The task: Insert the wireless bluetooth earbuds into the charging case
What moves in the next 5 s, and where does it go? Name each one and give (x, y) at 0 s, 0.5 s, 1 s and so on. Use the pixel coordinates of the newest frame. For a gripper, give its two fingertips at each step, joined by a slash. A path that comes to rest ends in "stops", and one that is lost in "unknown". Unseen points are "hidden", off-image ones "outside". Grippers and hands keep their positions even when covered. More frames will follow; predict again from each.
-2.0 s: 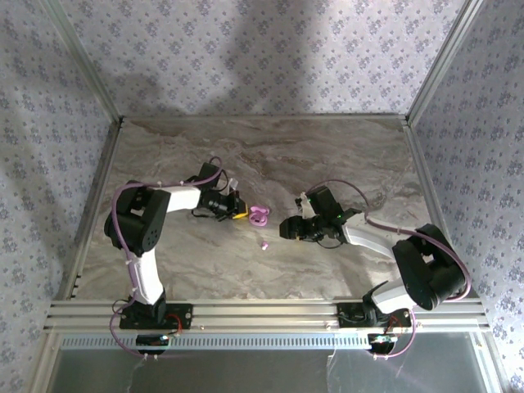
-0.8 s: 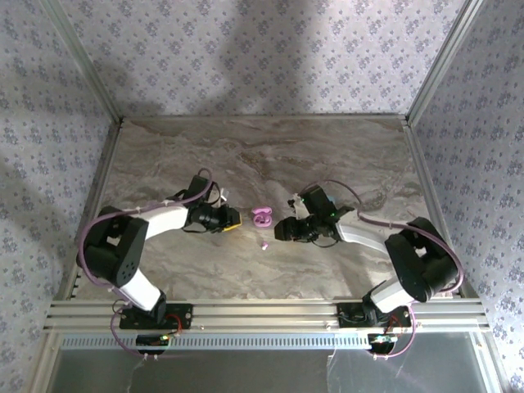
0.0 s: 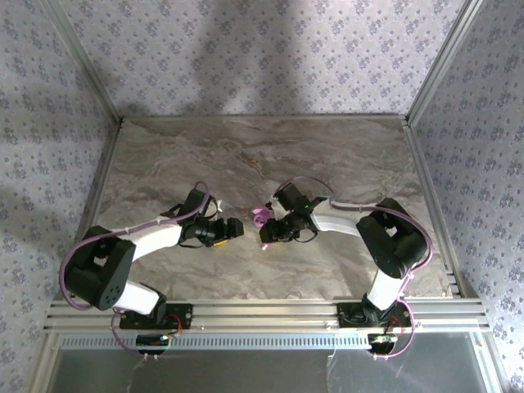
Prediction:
robot's left gripper: (226, 239)/(243, 233) (227, 239)/(245, 232) (227, 239)/(246, 231) (226, 238)/(246, 231) (224, 238)/(245, 230) (222, 236)/(243, 229) (218, 228)/(239, 222) (226, 212)/(244, 206) (243, 216)/(244, 215) (250, 217)/(251, 217) (256, 218)/(256, 218)
robot's right gripper: (262, 240)/(269, 239) (261, 243)/(268, 243) (261, 244)/(268, 243) (261, 242)/(268, 242) (261, 243)/(268, 242) (263, 243)/(267, 242) (264, 237)/(268, 236) (270, 226)/(273, 226) (273, 222)/(277, 222) (281, 225)/(285, 224) (283, 225)/(287, 224)

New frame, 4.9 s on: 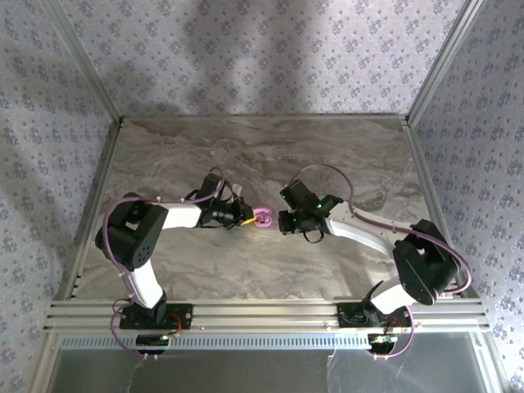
robot's left gripper: (255, 217)/(255, 217) (250, 213)/(250, 213) (247, 220)/(248, 219) (253, 220)/(254, 220) (260, 222)/(260, 222) (242, 209)/(244, 208) (212, 205)/(230, 196) (201, 207)/(221, 197) stops
robot's right gripper: (283, 225)/(287, 224) (284, 226)/(288, 226) (285, 226)/(289, 225) (285, 226)/(289, 225) (285, 226)/(289, 225) (281, 221)/(285, 221) (270, 214)/(274, 213) (265, 215)/(269, 214) stops

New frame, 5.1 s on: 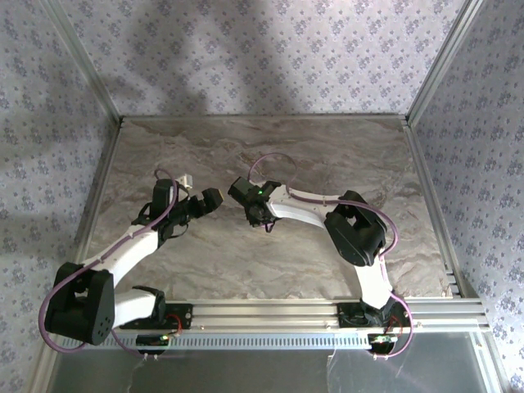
robot's left gripper: (200, 206)/(220, 196) (200, 206)/(220, 196) (205, 203)/(224, 195) (222, 204)/(244, 205) (228, 196)/(251, 196) (225, 204)/(248, 204) (225, 205)/(248, 204) (224, 204)/(247, 203) (224, 205)/(247, 204) (224, 205)/(247, 204) (227, 210)/(247, 207)
robot's right gripper: (261, 217)/(267, 216) (260, 218)/(267, 217) (262, 215)/(275, 213) (292, 218)/(313, 218) (306, 220)/(323, 224) (298, 217)/(306, 220) (292, 211)/(292, 211) (278, 209)/(278, 209) (273, 213)/(273, 213) (272, 218)/(272, 218) (274, 210)/(281, 211)

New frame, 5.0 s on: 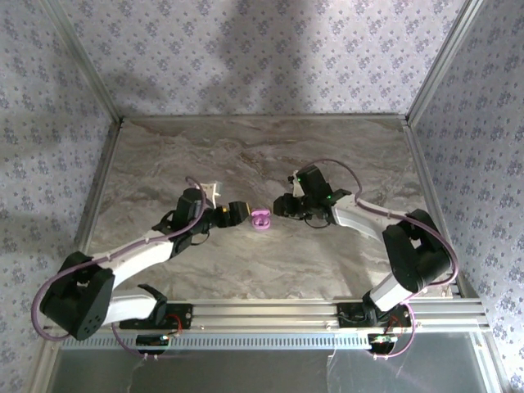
robot's left gripper: (227, 210)/(247, 207) (241, 231)/(243, 231) (250, 228)/(251, 228) (252, 229)/(252, 229) (253, 228)/(253, 228) (253, 227)/(253, 227) (246, 221)/(250, 220) (232, 221)/(256, 219) (249, 214)/(276, 216) (249, 218)/(272, 221) (254, 218)/(269, 220)
robot's right gripper: (274, 210)/(281, 211) (265, 197)/(273, 198) (260, 196)/(263, 196) (258, 205)/(261, 205) (257, 208)/(260, 208) (258, 211)/(261, 212) (266, 212)/(274, 212) (284, 218)/(308, 218) (307, 214)/(334, 215) (318, 216)/(345, 218) (320, 217)/(346, 220)

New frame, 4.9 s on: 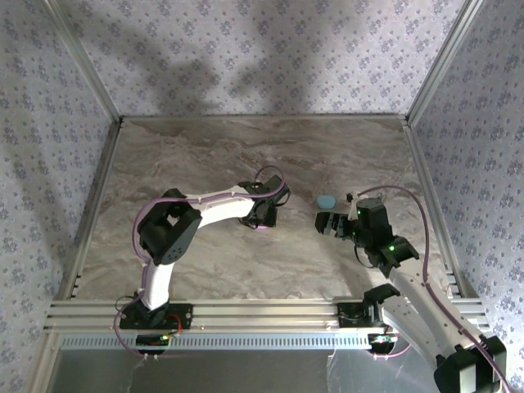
pink charging case: (262, 221) (270, 209) (274, 203) stops
robot's left gripper: (253, 219)/(268, 220) (267, 202)/(282, 203) (264, 201)/(285, 203) (257, 198)/(285, 200) (221, 194)/(250, 196) (169, 196)/(198, 190) (142, 204)/(172, 198) (147, 198)/(175, 193) (148, 189)/(175, 186) stops
robot's right gripper: (320, 217)/(346, 219) (321, 217)/(347, 220) (321, 218)/(347, 221) (315, 218)/(339, 220) (312, 216)/(335, 216) (329, 201)/(357, 202) (364, 194)/(394, 202) (364, 200)/(393, 209) (356, 189)/(385, 193) (349, 188)/(377, 189) (348, 188)/(376, 189)

